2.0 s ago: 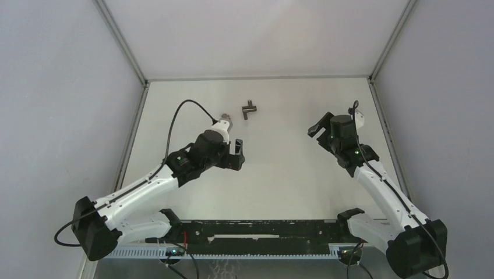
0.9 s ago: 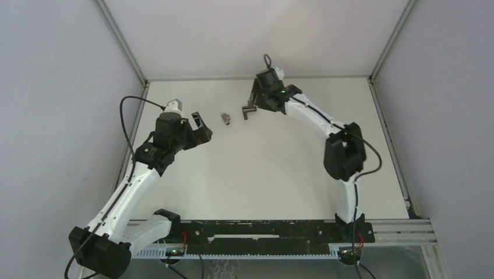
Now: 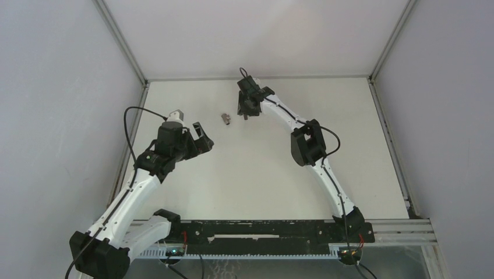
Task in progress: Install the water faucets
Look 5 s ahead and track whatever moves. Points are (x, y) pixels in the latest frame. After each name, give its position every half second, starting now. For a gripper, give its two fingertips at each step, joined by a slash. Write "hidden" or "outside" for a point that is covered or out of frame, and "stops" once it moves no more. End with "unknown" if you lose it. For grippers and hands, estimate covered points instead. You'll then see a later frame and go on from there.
dark metal faucet with lever: (249, 109) (249, 109) (261, 131) (282, 167) stops
small silver tee pipe fitting: (226, 119) (226, 119) (226, 119) (226, 119) (226, 119) (226, 119) (226, 119) (228, 134) (244, 166) stops
robot's left gripper: (192, 150)/(212, 142) (192, 150)/(212, 142) (193, 150)/(212, 143) (200, 156)/(219, 148) (200, 139)/(219, 130) (213, 118)/(228, 111) (223, 122)/(229, 120) (225, 136)/(231, 134) (239, 168)/(254, 168) (213, 144)/(230, 140) (187, 157)/(204, 150)
robot's right gripper: (241, 114)/(250, 114) (245, 118)/(247, 118) (257, 138)/(260, 137) (278, 176)/(284, 175) (268, 147)/(284, 144) (279, 141)/(296, 140) (281, 144)/(298, 143) (281, 144)/(298, 144) (285, 148)/(302, 151) (274, 151)/(291, 154) (237, 159)/(252, 160)

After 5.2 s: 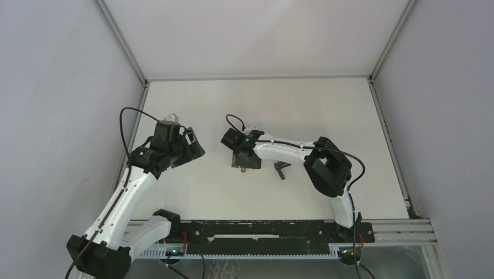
small silver tee pipe fitting: (245, 165) (245, 165) (243, 165) (240, 169) (237, 167) (237, 167) (233, 167) (228, 166) stops
robot's left gripper: (187, 158)/(203, 151) (187, 164)/(203, 156) (192, 163)/(207, 156) (214, 162)/(226, 157) (227, 163)/(235, 157) (233, 165)/(239, 161) (235, 164)/(237, 163) (223, 163)/(226, 162) (229, 163)/(233, 163) (226, 165)/(235, 165) (223, 156)/(238, 156)
robot's right gripper: (240, 165)/(254, 166) (244, 166)/(252, 166) (245, 167)/(252, 166) (241, 175)/(247, 172) (236, 170)/(241, 167) (236, 170)/(240, 168) (235, 170)/(242, 166) (268, 151)/(280, 150) (293, 148)/(307, 151) (296, 153)/(310, 156) (293, 157)/(308, 159)

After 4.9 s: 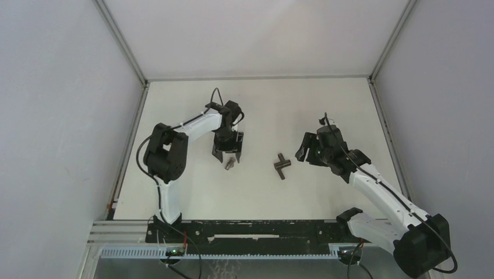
dark metal faucet with lever: (282, 166) (282, 166) (282, 166) (281, 165) (277, 162) (245, 152) (229, 146) (229, 146) (229, 146) (227, 145) (242, 129)
robot's left gripper: (224, 161)/(238, 161) (218, 151)/(234, 151) (217, 164)/(232, 164) (216, 165)/(231, 165) (221, 164)/(235, 163) (241, 155)/(252, 152) (227, 154)/(239, 148) (219, 142)/(232, 136) (222, 147)/(233, 142) (226, 146)/(230, 143) (242, 128)/(247, 127)
robot's right gripper: (296, 155)/(311, 158) (277, 169)/(291, 169) (278, 164)/(292, 169) (277, 159)/(286, 166) (278, 161)/(278, 161) (269, 151)/(269, 151) (271, 153)/(274, 153) (274, 152)/(280, 152) (278, 154)/(283, 154) (279, 154)/(284, 154) (280, 140)/(289, 145)

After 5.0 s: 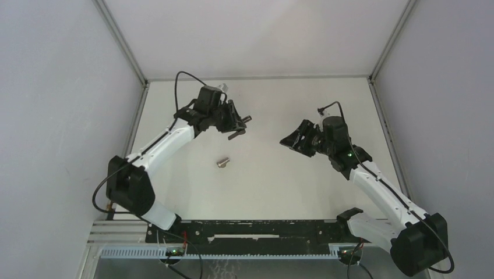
dark metal faucet with lever: (240, 128) (261, 142) (268, 150) (273, 152) (276, 146) (275, 144) (275, 140) (272, 142) (264, 155) (256, 167) (252, 175)
robot's left gripper: (240, 128)/(245, 127) (260, 146)/(264, 147) (265, 152)/(269, 155) (260, 151)/(270, 160) (241, 143)/(258, 149) (264, 143)/(272, 142) (272, 144)/(276, 143) (274, 143)/(276, 142) (260, 153)/(263, 156) (250, 169)/(251, 174) (249, 172)/(250, 177)
robot's right gripper: (281, 141)/(290, 146) (275, 134)/(282, 141) (263, 144)/(269, 149) (266, 148)/(267, 149) (282, 140)/(284, 141) (281, 135)/(282, 136) (283, 132)/(283, 132) (279, 135)/(279, 135) (287, 133)/(291, 131) (266, 175)/(267, 167) (255, 180)/(255, 176)

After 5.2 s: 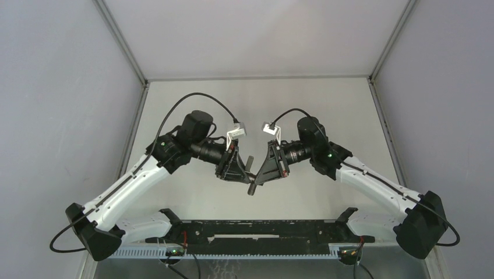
dark metal faucet with lever: (252, 176) (259, 165) (273, 140) (276, 135) (277, 134) (278, 142) (277, 153) (275, 158) (274, 159) (280, 156) (294, 147)
robot's left gripper: (249, 174)/(250, 179) (240, 142)/(249, 156) (256, 145)/(261, 147) (267, 141)/(266, 141) (269, 142)/(268, 142) (269, 152)/(269, 152) (264, 156)/(265, 157) (263, 162)/(263, 163) (262, 165)/(262, 166) (253, 147)/(258, 154) (218, 148)/(236, 152)
robot's right gripper: (254, 181)/(254, 180) (267, 165)/(267, 164) (273, 144)/(274, 143) (275, 138)/(275, 138) (277, 136)/(276, 137) (280, 144)/(280, 142) (274, 160)/(274, 154) (267, 164)/(267, 160) (266, 162)/(266, 162) (272, 158)/(273, 156) (289, 145)/(292, 145)

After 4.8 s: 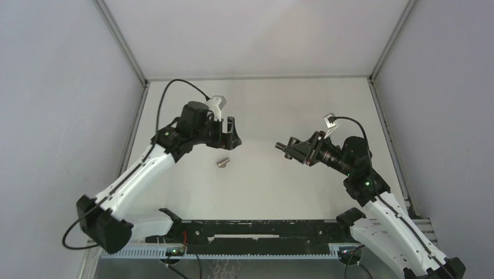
dark metal faucet with lever: (292, 148) (298, 145) (297, 145) (296, 146) (290, 155) (286, 158) (284, 164) (273, 177) (264, 181) (262, 176) (260, 173)
small silver tee pipe fitting: (223, 163) (223, 163) (223, 163) (225, 163) (245, 144) (253, 144) (249, 155) (247, 164) (245, 164) (245, 161) (245, 158)
robot's left gripper: (223, 138)/(241, 142) (218, 157)/(232, 162) (222, 164)/(229, 166) (224, 165)/(227, 167) (247, 143)/(250, 142) (255, 148)/(256, 146) (251, 160)/(251, 159) (249, 170)/(248, 169) (247, 170)/(247, 169) (247, 166)/(247, 165) (247, 163)/(247, 161)
robot's right gripper: (284, 148)/(287, 147) (291, 144)/(294, 144) (290, 145)/(293, 145) (290, 145)/(293, 145) (282, 156)/(285, 152) (276, 162)/(279, 155) (275, 164)/(277, 156) (261, 179)/(263, 172) (258, 177)/(260, 171) (257, 172)/(259, 167) (257, 170)/(259, 166)

